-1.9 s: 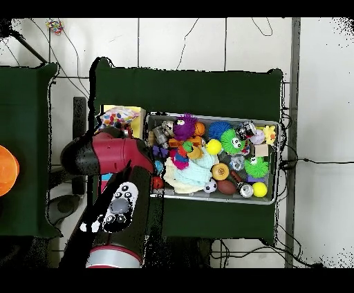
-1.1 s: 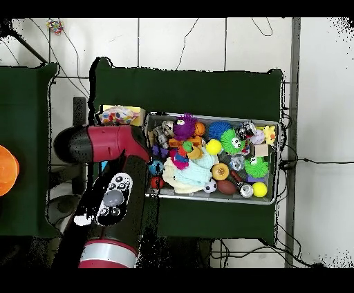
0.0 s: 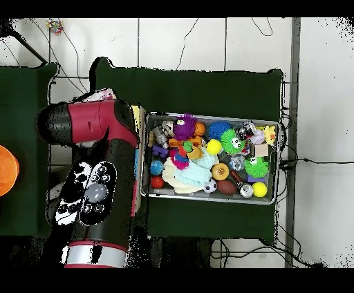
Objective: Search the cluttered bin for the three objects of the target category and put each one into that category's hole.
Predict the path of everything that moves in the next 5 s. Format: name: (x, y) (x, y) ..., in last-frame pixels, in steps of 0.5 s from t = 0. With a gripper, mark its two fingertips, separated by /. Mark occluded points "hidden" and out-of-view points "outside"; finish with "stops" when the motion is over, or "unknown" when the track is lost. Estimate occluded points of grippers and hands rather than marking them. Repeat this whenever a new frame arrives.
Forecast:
polka-dot fabric bow: (103, 117) (101, 114) (105, 114) (109, 115) (110, 115) (109, 113) (101, 111) (105, 111) (114, 111) (112, 112) (102, 124)
gripper: (118, 124)/(118, 124) (117, 121)/(117, 121) (120, 120)/(120, 120) (130, 117)/(130, 117) (134, 111)/(134, 111) (134, 105)/(134, 105) (118, 95)/(118, 95) (123, 100)/(123, 100) (136, 101)/(136, 101) (131, 102)/(131, 102) (113, 120)/(113, 120)

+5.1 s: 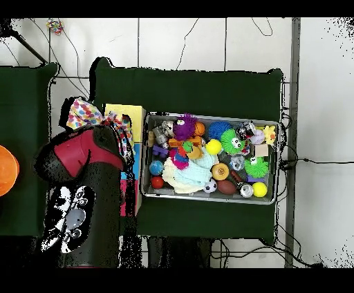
polka-dot fabric bow: (100, 127) (104, 125) (109, 122) (108, 121) (108, 122) (108, 122) (108, 121) (107, 122) (111, 124) stops
gripper: (112, 124)/(112, 124) (130, 125)/(130, 125) (132, 120)/(132, 120) (131, 117)/(131, 117) (131, 117)/(131, 117) (131, 117)/(131, 117) stops

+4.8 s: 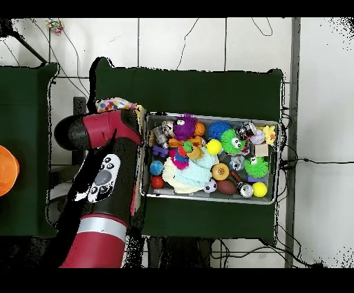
gripper: (128, 116)/(128, 116) (129, 117)/(129, 117) (130, 118)/(132, 118) (130, 118)/(133, 117) (130, 118)/(133, 118) (130, 118)/(133, 118) (130, 119)/(134, 119) (127, 120)/(132, 120) (118, 117)/(126, 117) (109, 114)/(121, 114) (118, 111)/(131, 111)

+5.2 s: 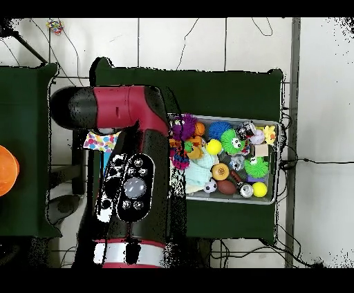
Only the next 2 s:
gripper: (126, 110)/(138, 111) (137, 113)/(148, 113) (135, 109)/(145, 108) (132, 103)/(142, 102) (140, 101)/(145, 100)

